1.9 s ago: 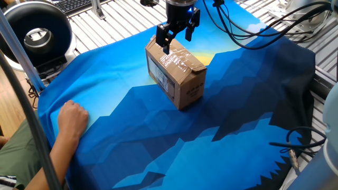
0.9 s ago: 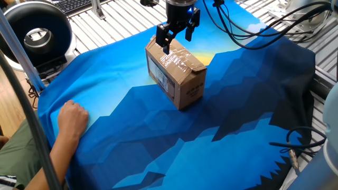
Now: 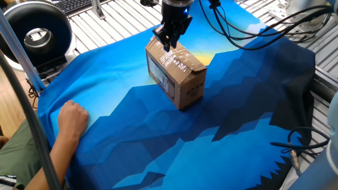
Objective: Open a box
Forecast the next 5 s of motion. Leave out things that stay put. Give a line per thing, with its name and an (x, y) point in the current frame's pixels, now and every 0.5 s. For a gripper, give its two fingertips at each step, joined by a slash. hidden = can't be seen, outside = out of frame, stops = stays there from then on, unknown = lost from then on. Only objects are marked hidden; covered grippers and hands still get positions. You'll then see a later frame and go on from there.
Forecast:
gripper: (167, 49)/(167, 49) (165, 48)/(165, 48) (168, 47)/(168, 47) (173, 49)/(173, 48) (173, 52)/(173, 52) (170, 52)/(170, 52) (171, 52)/(171, 52) (174, 51)/(174, 51) (169, 52)/(169, 52) (165, 51)/(165, 51) (153, 54)/(153, 54)

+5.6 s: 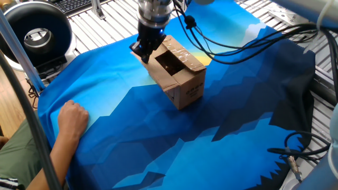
brown cardboard box: (174, 73) (174, 73) (174, 73) (175, 73) (175, 73) (175, 73) (176, 72) (180, 71) (180, 71) (182, 69) (183, 69)
gripper: (142, 61)/(142, 60) (140, 63)/(141, 63) (143, 64)/(143, 63) (151, 59)/(151, 58) (158, 55)/(158, 55) (166, 58)/(166, 57) (173, 60)/(173, 59) (182, 56)/(182, 55) (187, 52)/(187, 52) (198, 48)/(198, 48) (197, 52)/(197, 52)

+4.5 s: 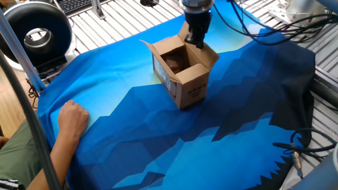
brown cardboard box: (182, 69) (183, 69) (183, 70) (182, 70) (182, 70) (182, 70) (182, 70) (182, 71) (187, 78) stops
gripper: (198, 48)/(198, 48) (197, 52)/(198, 51) (191, 56)/(191, 55) (192, 55)/(192, 55) (186, 57)/(186, 57) (177, 60)/(178, 60) (176, 65)/(176, 65) (179, 73)/(180, 73) (186, 79)/(186, 78) (190, 77)/(190, 77) (194, 87)/(194, 87)

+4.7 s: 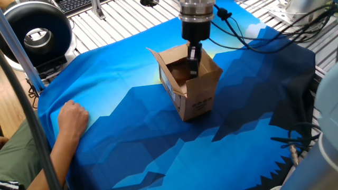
gripper: (191, 81)/(191, 80) (194, 92)/(194, 91) (192, 95)/(192, 95) (195, 86)/(195, 85) (190, 79)/(190, 79) (182, 74)/(182, 73) (177, 70)/(177, 69) (174, 67)/(174, 66) (172, 59)/(172, 59) (173, 54)/(173, 54) (174, 52)/(174, 52)

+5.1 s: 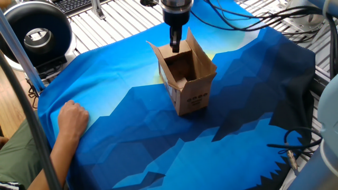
brown cardboard box: (185, 74) (185, 74) (185, 74) (183, 73) (180, 71) (180, 71) (180, 69) (180, 69) (180, 69) stops
gripper: (173, 53)/(174, 52) (175, 60)/(175, 59) (176, 65)/(176, 65) (173, 62)/(173, 62) (171, 53)/(171, 52) (171, 45)/(171, 45) (173, 35)/(173, 35) (168, 29)/(168, 29) (160, 32)/(160, 32) (158, 36)/(158, 36) (157, 41)/(157, 41)

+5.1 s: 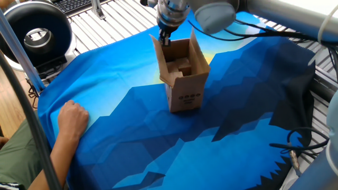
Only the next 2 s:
gripper: (160, 42)/(160, 41) (170, 36)/(170, 36) (176, 42)/(176, 42) (174, 49)/(174, 49) (171, 46)/(171, 46)

